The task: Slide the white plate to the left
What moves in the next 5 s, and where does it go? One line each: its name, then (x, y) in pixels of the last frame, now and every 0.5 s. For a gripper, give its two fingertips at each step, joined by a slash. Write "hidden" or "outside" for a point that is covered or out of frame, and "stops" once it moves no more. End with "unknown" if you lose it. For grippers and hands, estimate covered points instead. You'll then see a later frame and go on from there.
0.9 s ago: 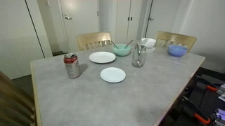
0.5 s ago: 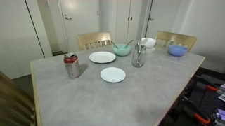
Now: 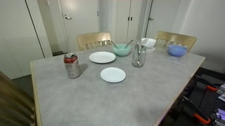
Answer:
gripper: outside outside (177, 16)/(169, 13) (156, 35)/(146, 34) (152, 39)/(143, 40) (149, 46)/(142, 46) (143, 55)/(141, 56) (136, 58)/(136, 58) (128, 62)/(128, 62) (123, 63)/(123, 63) (122, 66)/(122, 66)

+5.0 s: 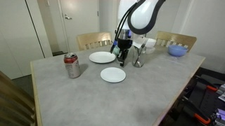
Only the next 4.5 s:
small white plate: (113, 75) (113, 75) (111, 77) (107, 80) (102, 84) (97, 88) (89, 93) (84, 97) (83, 98) (81, 99)
gripper: (122, 66)/(122, 66) (121, 67)/(121, 67) (119, 71)/(119, 71) (117, 73)/(117, 73) (116, 76)/(116, 76) (111, 79)/(111, 79) (104, 85)/(104, 85) (98, 88)/(98, 88) (96, 86)/(96, 86) (104, 72)/(98, 75)

